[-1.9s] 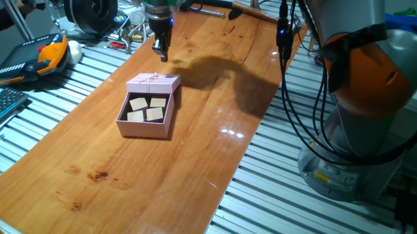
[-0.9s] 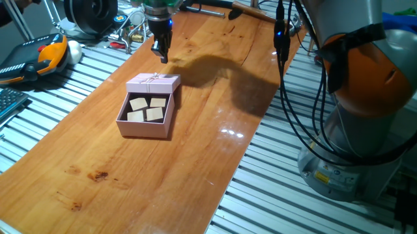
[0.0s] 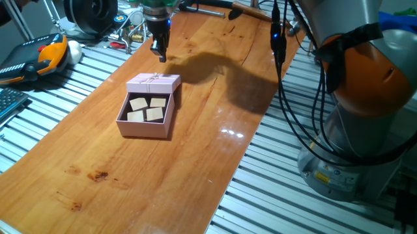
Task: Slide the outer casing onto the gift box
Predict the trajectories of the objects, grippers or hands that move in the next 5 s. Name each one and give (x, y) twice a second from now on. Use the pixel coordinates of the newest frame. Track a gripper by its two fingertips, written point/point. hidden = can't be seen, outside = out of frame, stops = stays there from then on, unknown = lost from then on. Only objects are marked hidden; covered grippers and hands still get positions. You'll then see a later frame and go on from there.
gripper: (163, 61)/(163, 61) (162, 62)/(162, 62) (161, 63)/(161, 63) (163, 65)/(163, 65) (163, 70)/(163, 70) (162, 72)/(162, 72) (161, 74)/(161, 74) (161, 75)/(161, 75) (160, 76)/(160, 76) (159, 77)/(159, 77) (157, 78)/(157, 78)

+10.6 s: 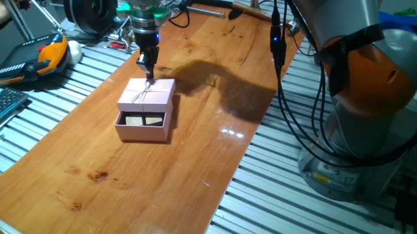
gripper: (150, 77)/(150, 77) (149, 77)/(149, 77) (151, 81)/(151, 81) (151, 86)/(151, 86) (151, 89)/(151, 89) (150, 90)/(150, 90) (150, 90)/(150, 90) (150, 89)/(150, 89) (149, 87)/(149, 87) stops

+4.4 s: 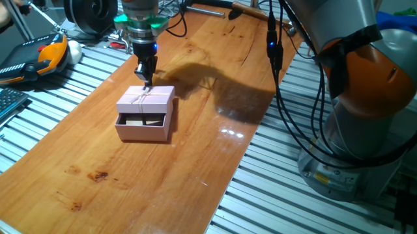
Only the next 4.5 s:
pink box lid with bow: (146, 100) (145, 101) (145, 102) (144, 103) (144, 104) (143, 105) stops

